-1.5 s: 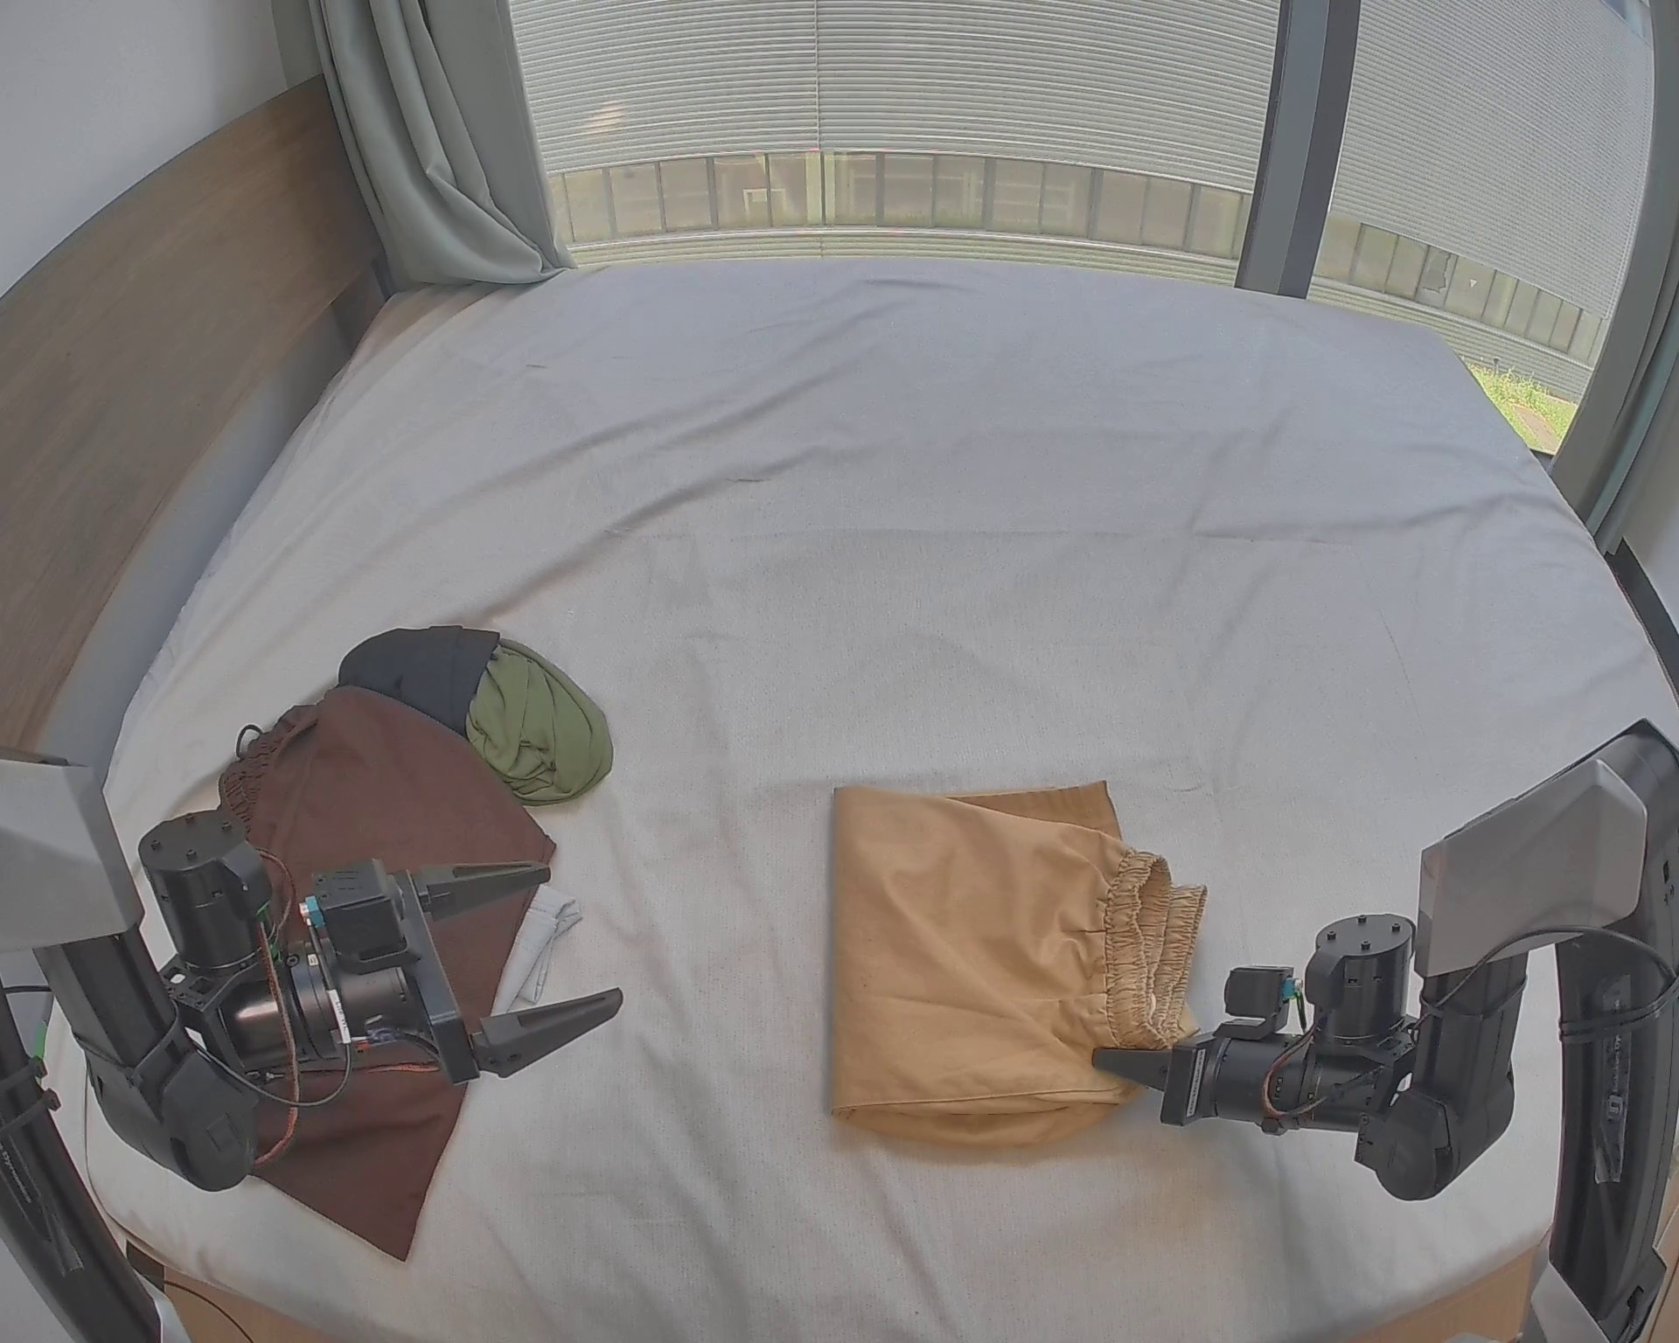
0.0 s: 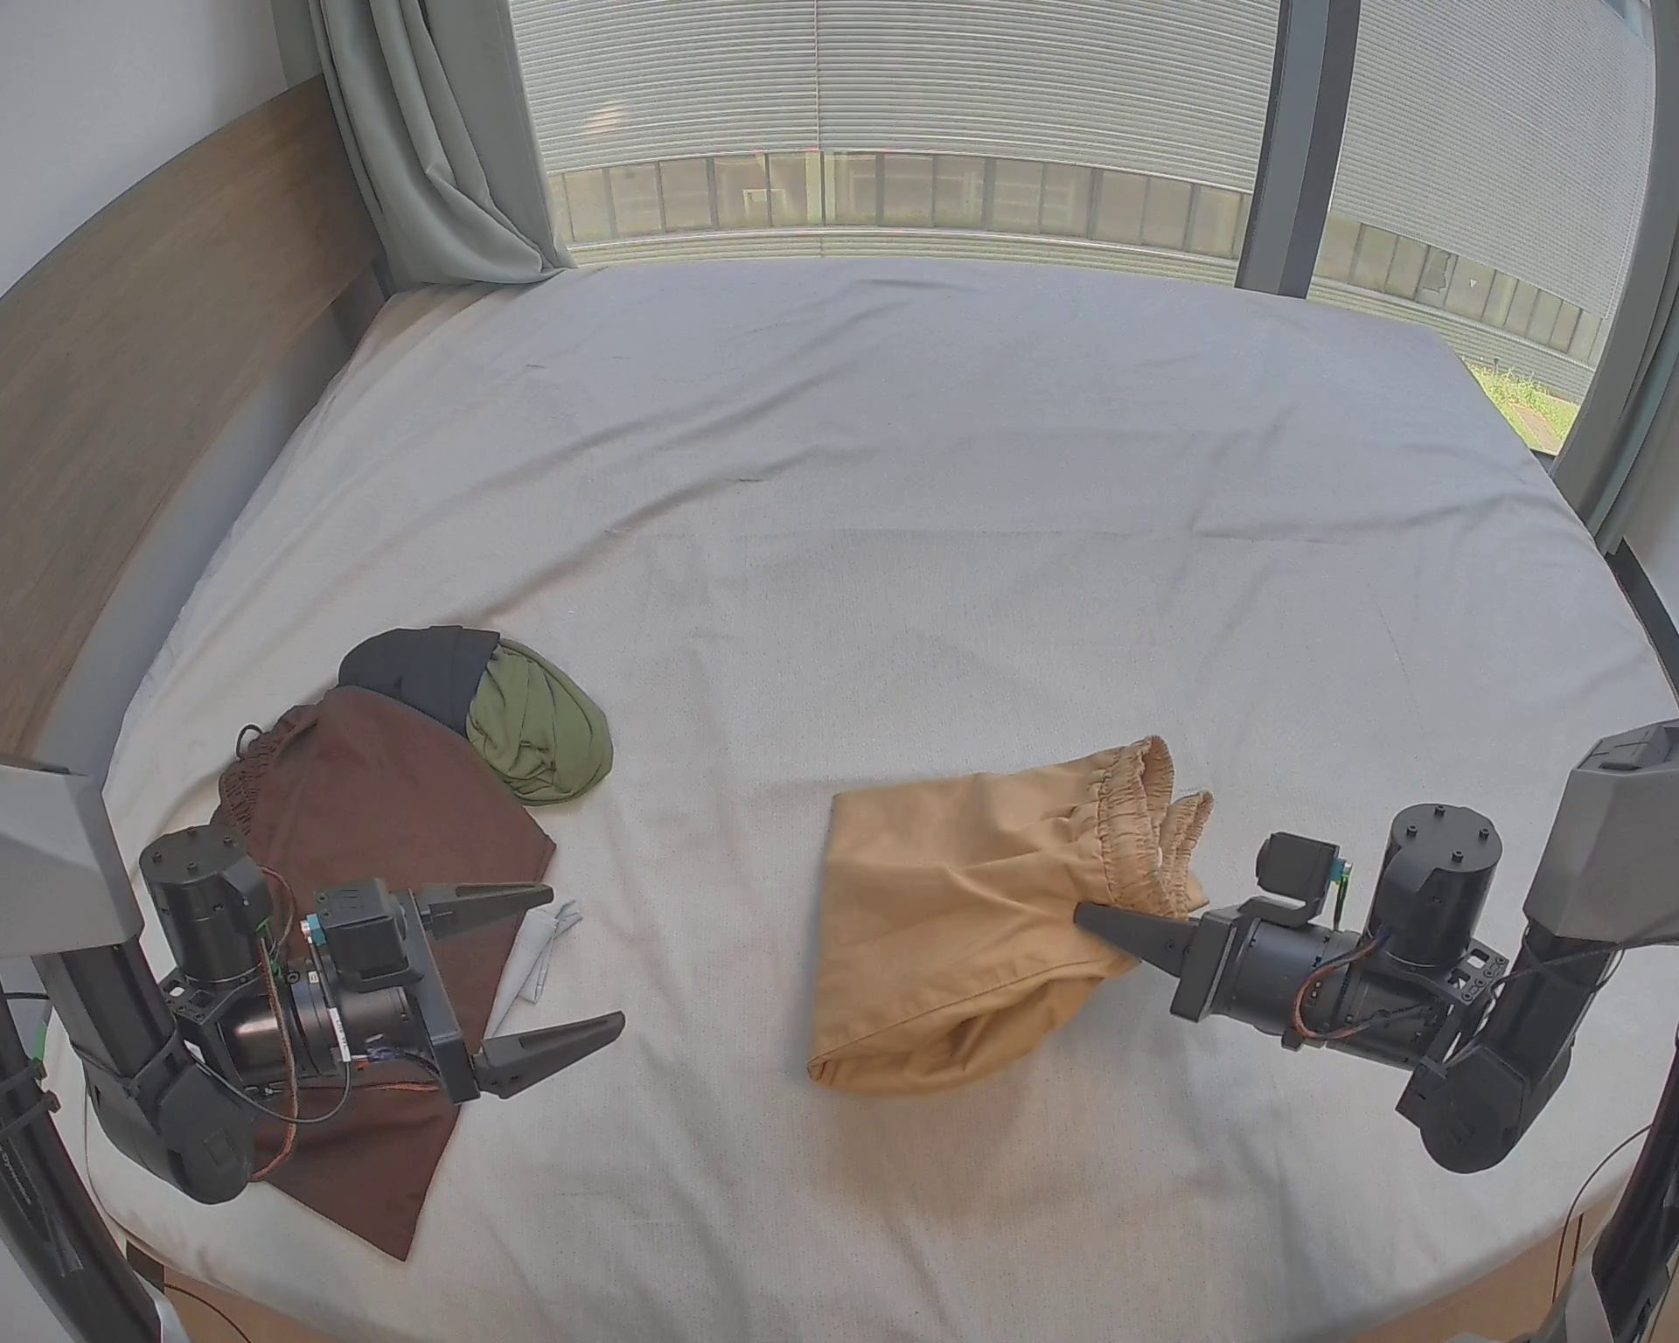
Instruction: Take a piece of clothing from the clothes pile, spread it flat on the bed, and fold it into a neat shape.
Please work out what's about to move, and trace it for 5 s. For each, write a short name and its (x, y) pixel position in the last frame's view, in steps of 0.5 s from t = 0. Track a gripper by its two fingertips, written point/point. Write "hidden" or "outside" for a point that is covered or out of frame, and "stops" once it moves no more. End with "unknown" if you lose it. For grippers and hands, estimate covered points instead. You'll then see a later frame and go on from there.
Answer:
tan shorts: (992, 910) (970, 841) (949, 772) (929, 703) (918, 640) (901, 644) (893, 635) (896, 559) (882, 605) (884, 677) (896, 695)
robot's left gripper: (552, 899)/(619, 1022) (547, 893)/(614, 1017) (549, 897)/(616, 1020) (550, 907)/(617, 1030) (551, 911)/(617, 1034) (551, 912)/(617, 1035) (552, 915)/(618, 1037) (554, 921)/(619, 1043) (553, 926)/(619, 1048) (558, 932)/(623, 1054) (567, 940)/(631, 1064)
robot's right gripper: (1081, 904)/(1090, 903) (1052, 812)/(1060, 813) (1035, 710)/(1042, 713) (1019, 641)/(1025, 644) (990, 581)/(996, 586) (953, 577)/(959, 582) (946, 584)/(953, 589) (952, 482)/(959, 488) (932, 552)/(939, 557) (972, 689)/(979, 693) (975, 749)/(983, 752)

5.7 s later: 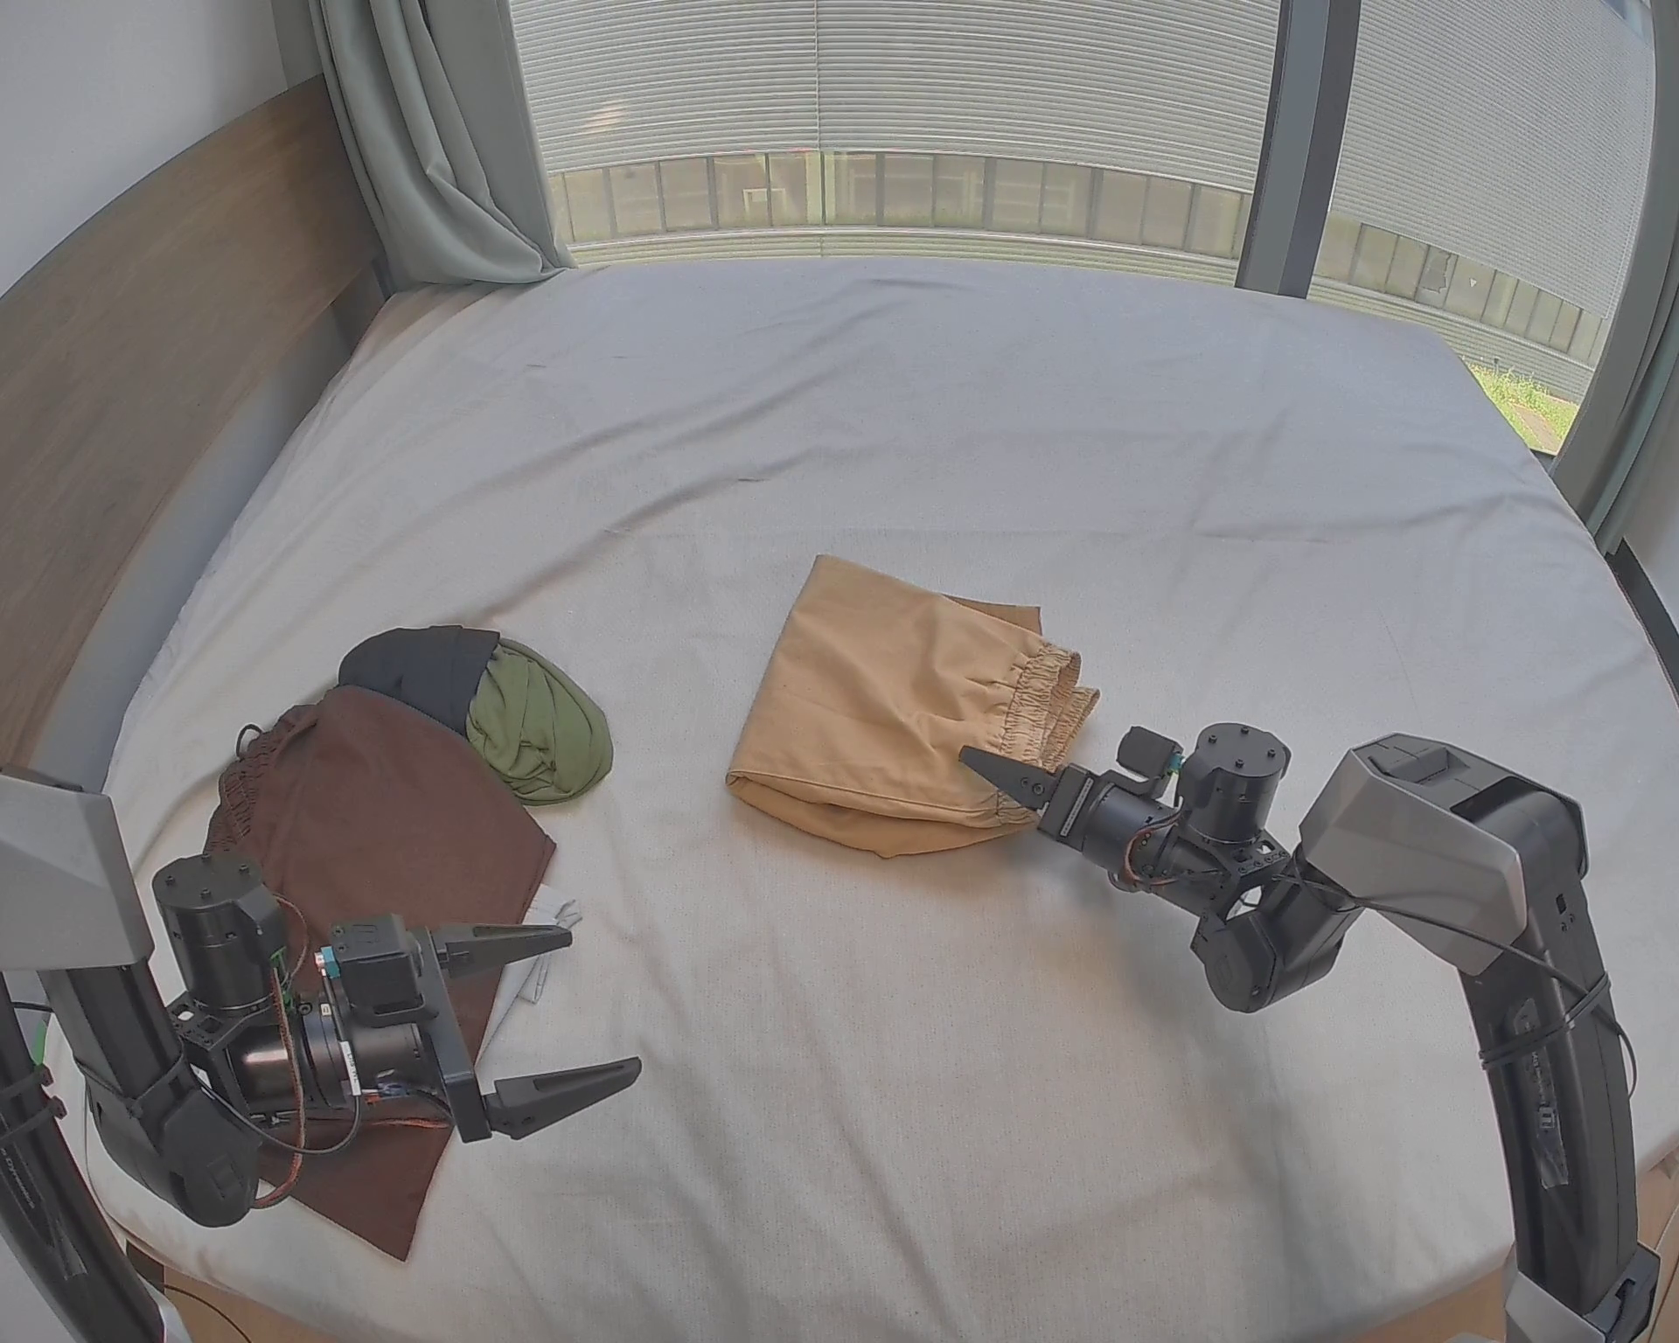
robot's left gripper: (570, 942)/(635, 1067) (572, 941)/(636, 1067) (574, 939)/(638, 1066) (573, 939)/(638, 1065) (574, 941)/(638, 1067) (576, 941)/(640, 1069) (621, 975)/(680, 1122) (563, 933)/(653, 1097) (335, 815)/(446, 961) (207, 911)/(317, 1074) (160, 1098)/(282, 1272)
robot's right gripper: (972, 747)/(1024, 771) (1033, 694)/(1083, 724) (1008, 647)/(1061, 679) (964, 695)/(1022, 719) (962, 751)/(1023, 768) (989, 694)/(1053, 717) (1071, 760)/(1166, 741) (1282, 781)/(1375, 739) (1510, 786)/(1582, 727) (1642, 933)/outside (1586, 1145)/(1663, 1026)

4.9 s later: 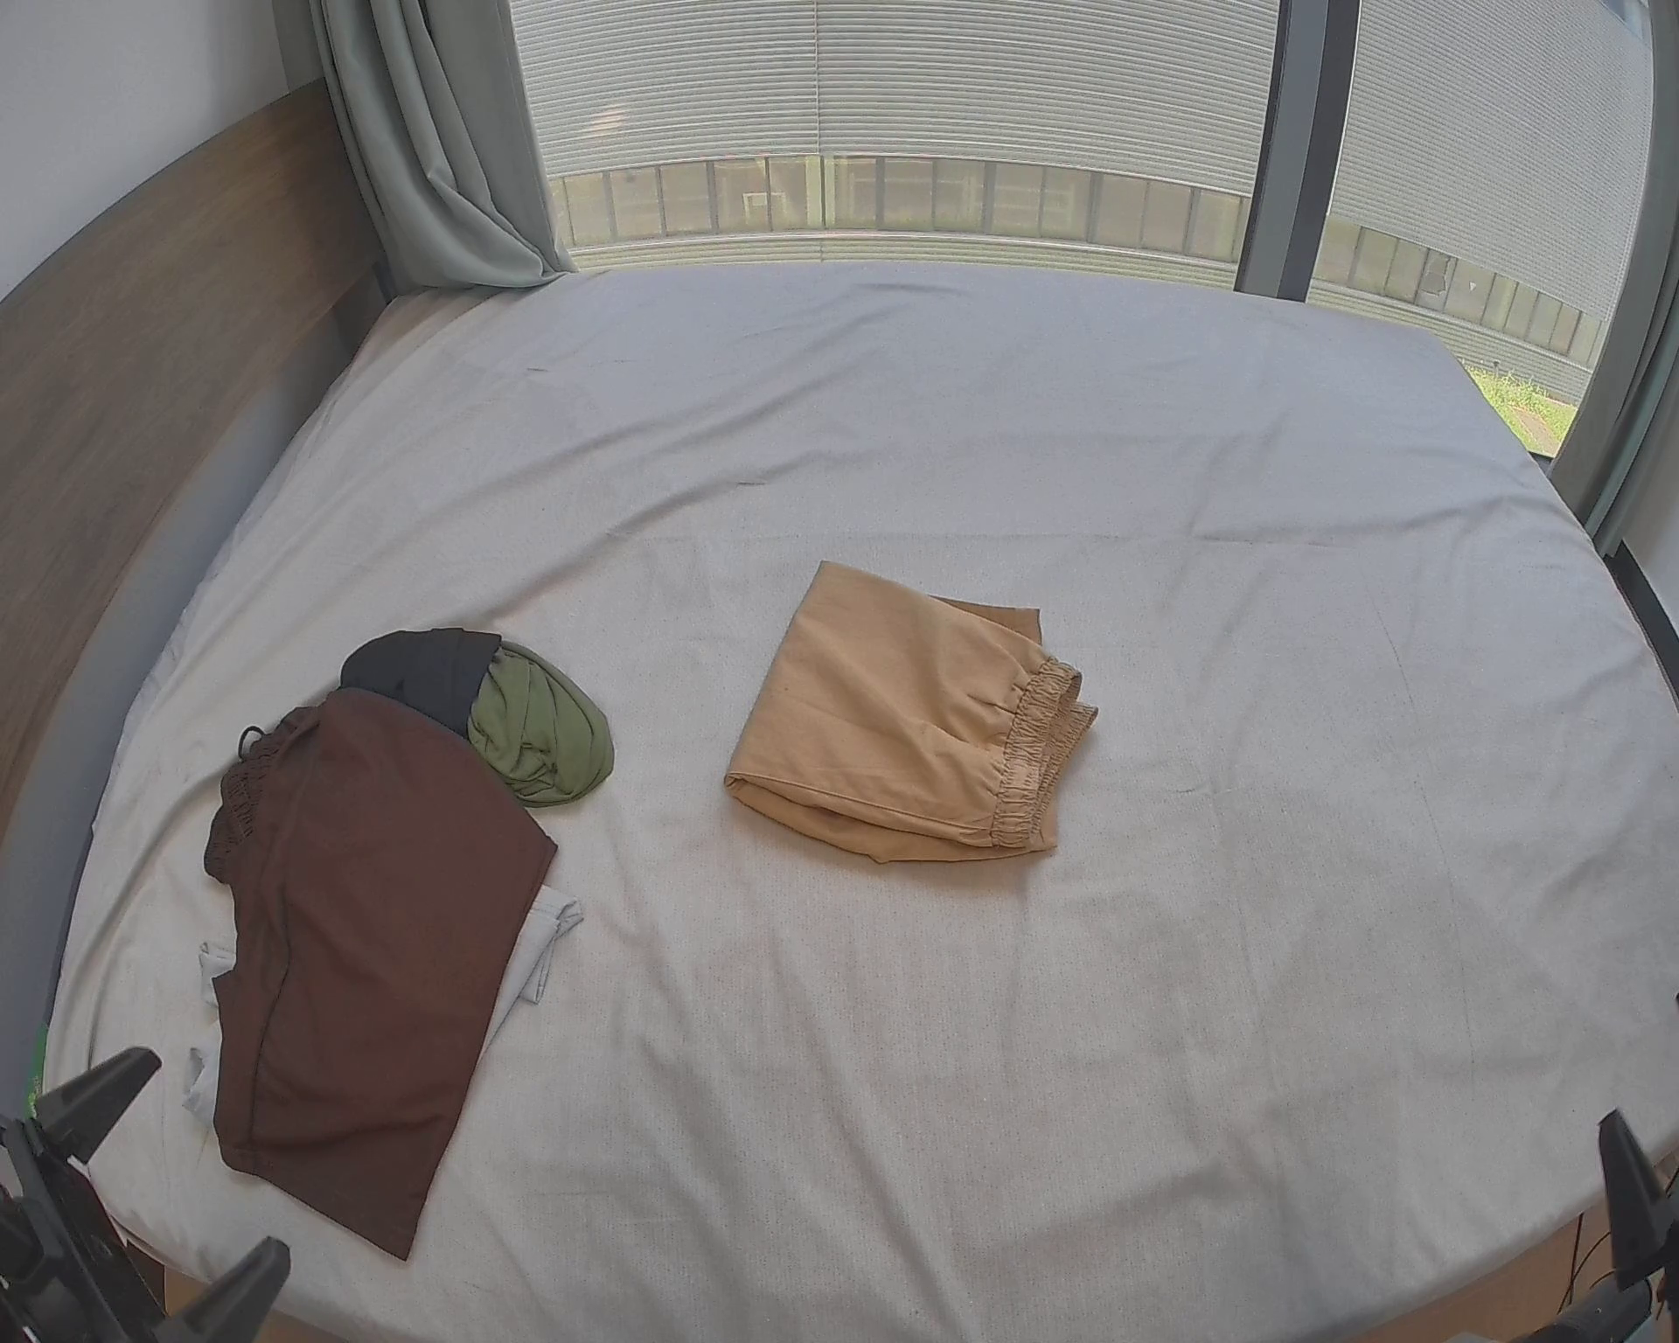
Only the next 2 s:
robot's left gripper: (155, 1060)/(273, 1237) (154, 1139)/(282, 1285) (106, 1123)/(235, 1239) (76, 1125)/(198, 1194) (77, 1125)/(196, 1193)
robot's right gripper: (1611, 1113)/outside (1578, 1128)/(1667, 1063) stops

